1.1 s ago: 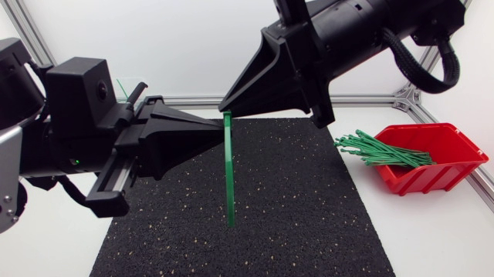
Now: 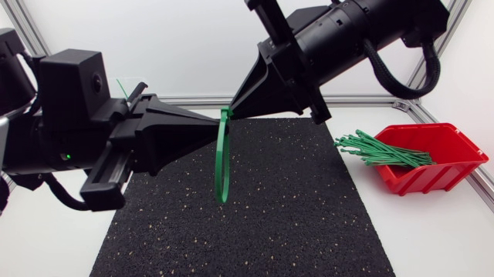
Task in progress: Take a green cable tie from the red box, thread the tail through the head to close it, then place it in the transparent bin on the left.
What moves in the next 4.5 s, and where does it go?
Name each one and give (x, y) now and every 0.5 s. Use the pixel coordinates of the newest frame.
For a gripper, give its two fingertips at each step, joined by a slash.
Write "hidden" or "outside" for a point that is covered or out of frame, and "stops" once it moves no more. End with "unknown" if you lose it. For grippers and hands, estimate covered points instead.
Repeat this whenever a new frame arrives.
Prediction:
green cable tie: (223, 155) (191, 123) (150, 93) (96, 68) (90, 100) (90, 121) (90, 125) stops
robot's left gripper: (229, 129)/(229, 129) (206, 124)/(206, 124) (115, 59)/(115, 59) (71, 47)/(71, 47) (64, 63)/(94, 67) (59, 66)/(98, 72) (41, 81)/(87, 88) (39, 116)/(88, 125) (43, 144)/(93, 151) (51, 163)/(98, 166)
robot's right gripper: (221, 116)/(225, 120) (233, 135)/(268, 141) (275, 124)/(312, 125) (303, 120)/(342, 121) (307, 120)/(347, 120) (344, 105)/(385, 109) (403, 119)/(449, 122) (421, 143)/(471, 146) (418, 159)/(468, 162) (407, 162)/(456, 163)

